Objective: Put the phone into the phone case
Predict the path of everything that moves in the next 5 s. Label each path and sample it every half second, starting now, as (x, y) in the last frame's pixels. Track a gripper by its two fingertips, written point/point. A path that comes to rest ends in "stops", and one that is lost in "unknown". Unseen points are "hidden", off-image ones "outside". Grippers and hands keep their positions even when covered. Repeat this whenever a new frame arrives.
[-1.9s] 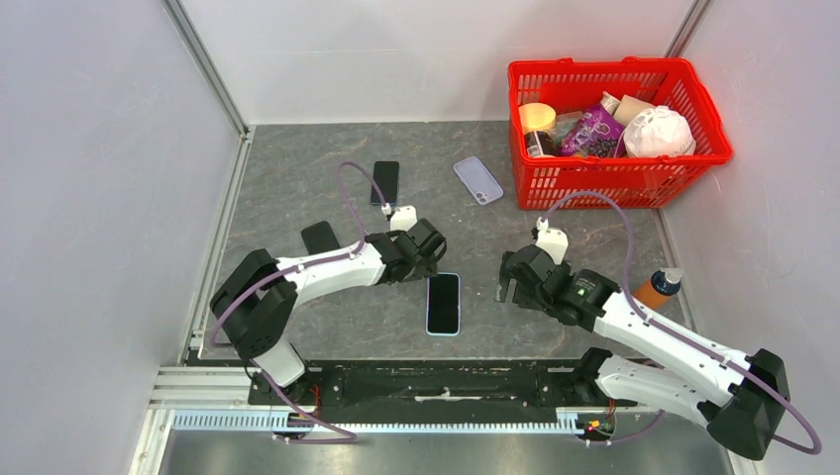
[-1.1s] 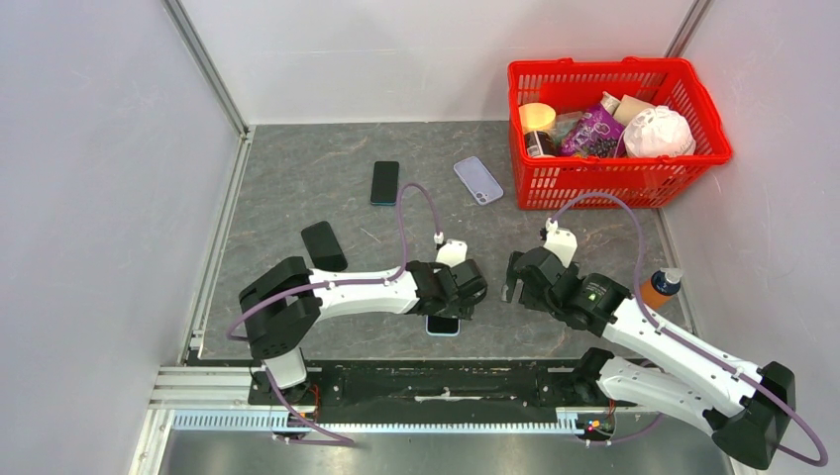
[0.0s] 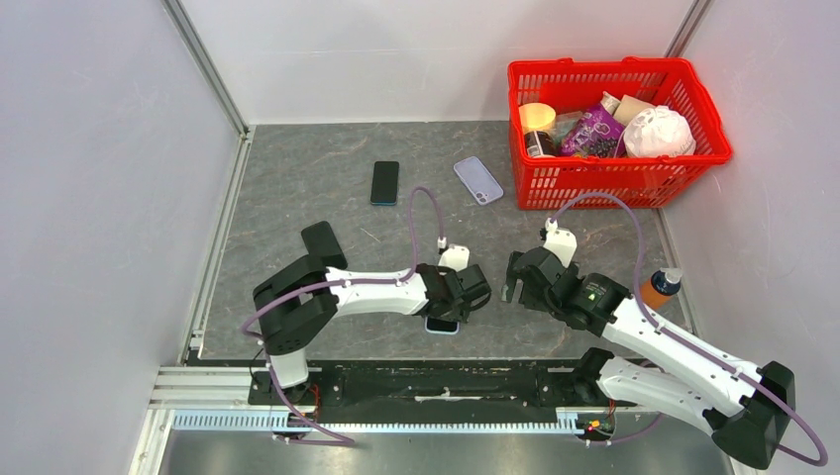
phone in light blue case: (444, 303) (406, 260) (361, 206) (348, 200) (346, 199) hidden (346, 199) stops
lavender phone case: (478, 180) (478, 180) (478, 180) (478, 180) (478, 180) (478, 180) (477, 183) (478, 215) (453, 280) stops
robot's left gripper: (430, 305)/(457, 310) (399, 268)/(427, 268) (349, 211)/(374, 203) (335, 207)/(363, 199) (336, 202)/(365, 192) (368, 241)/(401, 233) (353, 254)/(386, 247) (354, 268)/(386, 262) (354, 270)/(385, 261) (366, 215)/(399, 209) (368, 182)/(399, 182)
robot's right gripper: (505, 288)/(542, 295) (503, 289)/(541, 295) (498, 288)/(535, 293) (497, 289)/(534, 293) (479, 249)/(512, 252) (467, 191)/(484, 191) (468, 197)/(475, 196) (469, 224)/(469, 224) (433, 298)/(447, 297) (454, 262)/(490, 265) (469, 264)/(505, 266)

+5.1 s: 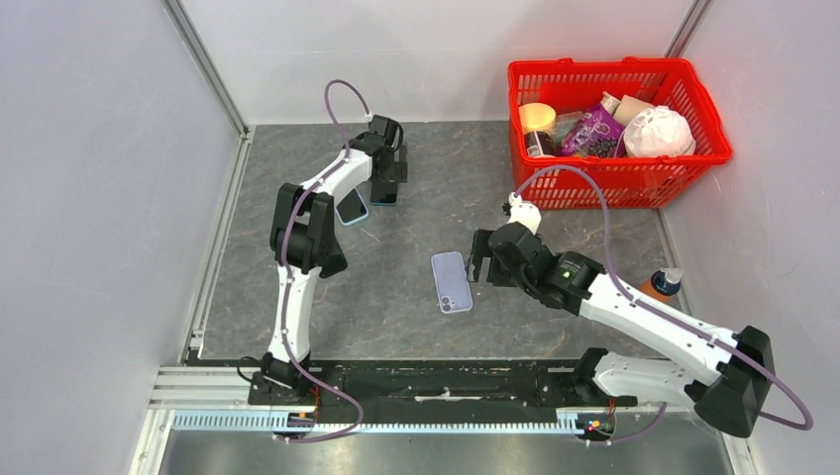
black phone with teal edge: (385, 182) (387, 182) (388, 204) (402, 238) (407, 246) (408, 248) (405, 250) (401, 253) (415, 247) (434, 242) (475, 249)
robot's left gripper: (368, 180)/(399, 180) (378, 185)/(399, 186) (381, 208)/(403, 207) (391, 248)/(413, 244) (399, 254)/(421, 249) (401, 254)/(422, 249) (398, 257)/(422, 250) (389, 265)/(415, 259) (380, 265)/(406, 259) (390, 276)/(411, 273) (427, 278)/(441, 278)
robot's right gripper: (468, 266)/(505, 267) (465, 260)/(501, 263) (457, 242)/(491, 248) (437, 221)/(464, 231) (417, 228)/(437, 237) (412, 239)/(420, 242) (411, 240)/(413, 242) (405, 242)/(406, 243) (419, 234)/(421, 235) (435, 227)/(437, 228) (480, 238)/(481, 238)

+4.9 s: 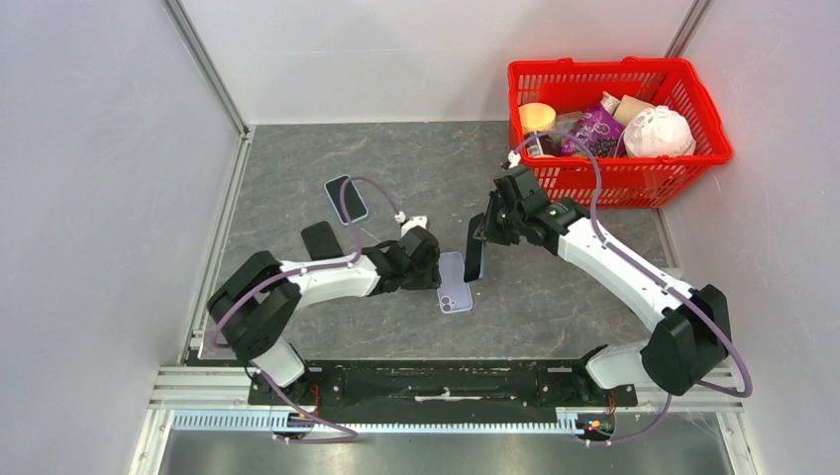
lavender phone case: (451, 282) (446, 282) (423, 281) (417, 281) (416, 281) (417, 281) (419, 280) (420, 279) (421, 279) (424, 280) (428, 280)
black phone with teal edge: (475, 248) (476, 259) (450, 270) (428, 269) (421, 265) (417, 268) (417, 274) (416, 276) (420, 278) (424, 280) (428, 280)
robot's left gripper: (424, 280)/(439, 279) (432, 271)/(432, 271) (405, 269)/(405, 269) (391, 271)/(404, 272) (379, 261)/(401, 260) (383, 266)/(386, 265) (396, 262)/(398, 262) (397, 262)/(399, 262) (398, 262)/(400, 262) (401, 268)/(402, 268) (401, 288)/(402, 288)
robot's right gripper: (478, 235)/(480, 235) (481, 248)/(482, 248) (451, 258)/(453, 258) (424, 256)/(425, 256) (421, 252)/(423, 252) (416, 255)/(417, 256) (418, 264)/(420, 264) (415, 264)/(417, 264) (417, 266)/(426, 268) (419, 267)/(437, 269) (425, 269)/(450, 270)

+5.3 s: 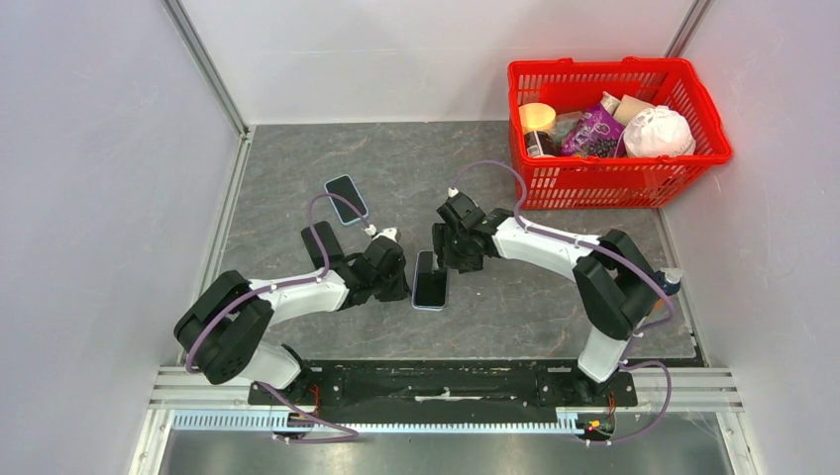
robot's left gripper: (409, 293)/(410, 292) (422, 300)/(423, 300) (423, 301)/(424, 301) (423, 301)/(424, 301) (423, 301)/(424, 301) (423, 301)/(424, 301) (423, 301)/(424, 301) (423, 301)/(424, 301) (420, 303)/(421, 303) (419, 303)/(419, 303) (410, 299)/(415, 298)
robot's right gripper: (435, 269)/(459, 270) (437, 296)/(461, 295) (437, 302)/(457, 299) (436, 300)/(464, 297) (449, 295)/(462, 295) (454, 298)/(456, 298) (454, 300)/(455, 300) (455, 301)/(456, 301) (423, 298)/(423, 298) (421, 293)/(421, 293) (445, 284)/(454, 285)

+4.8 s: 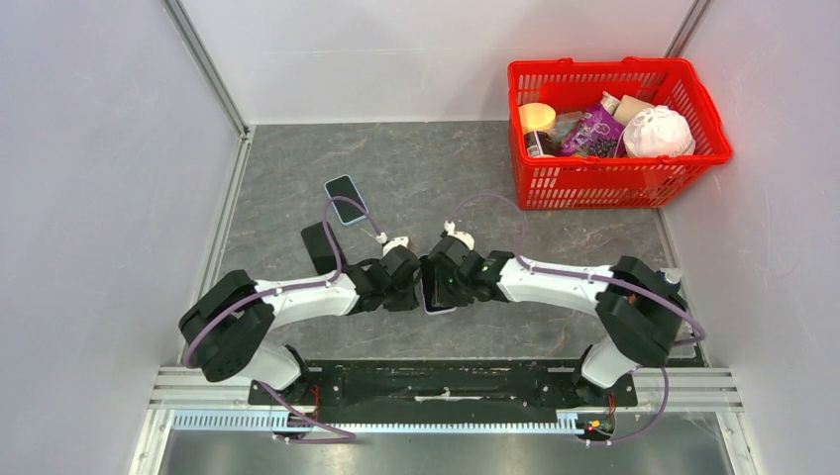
lavender phone case: (437, 283) (437, 283) (437, 283) (438, 285) (441, 286) (442, 287) (438, 292) (425, 303) stops
black phone with teal edge: (437, 283) (437, 283) (437, 283) (438, 285) (441, 286) (442, 287) (438, 291) (425, 302) stops
robot's left gripper: (415, 303)/(417, 303) (408, 289)/(414, 288) (416, 271)/(421, 270) (437, 264)/(442, 263) (438, 261)/(446, 261) (406, 275)/(417, 274) (389, 295)/(409, 292) (384, 302)/(402, 298) stops
robot's right gripper: (434, 301)/(442, 301) (457, 295)/(462, 296) (461, 299)/(464, 299) (436, 311)/(441, 311) (464, 279)/(486, 281) (451, 270)/(479, 270) (439, 282)/(466, 282) (446, 299)/(466, 299) (453, 305)/(460, 305) (456, 306)/(456, 306) (451, 303)/(464, 303)

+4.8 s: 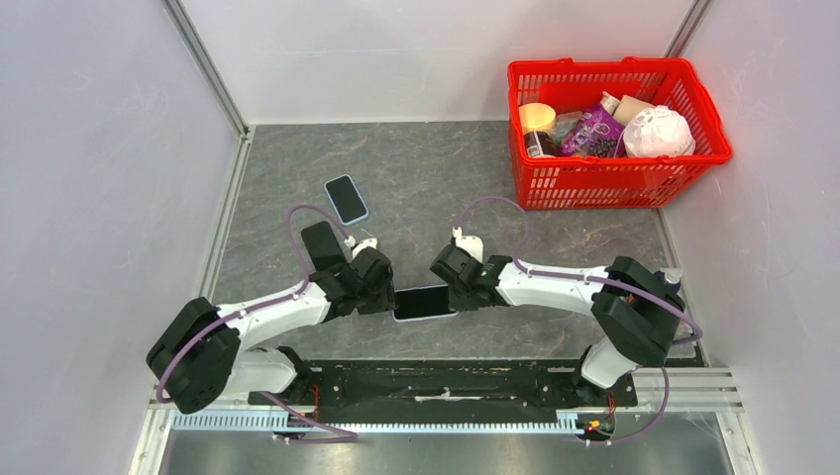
robot's left gripper: (382, 305)/(397, 302) (382, 304)/(397, 302) (383, 304)/(397, 302) (386, 302)/(399, 299) (391, 300)/(403, 298) (392, 301)/(404, 300) (393, 300)/(404, 299) (391, 298)/(408, 298) (388, 323)/(402, 322) (406, 318)/(420, 317) (395, 287)/(408, 284)
robot's right gripper: (456, 306)/(456, 306) (455, 289)/(472, 291) (453, 293)/(457, 293) (450, 294)/(455, 294) (444, 302)/(459, 302) (443, 306)/(455, 305) (441, 305)/(456, 304) (443, 281)/(467, 281) (438, 275)/(454, 273) (448, 282)/(460, 281) (444, 309)/(455, 307)

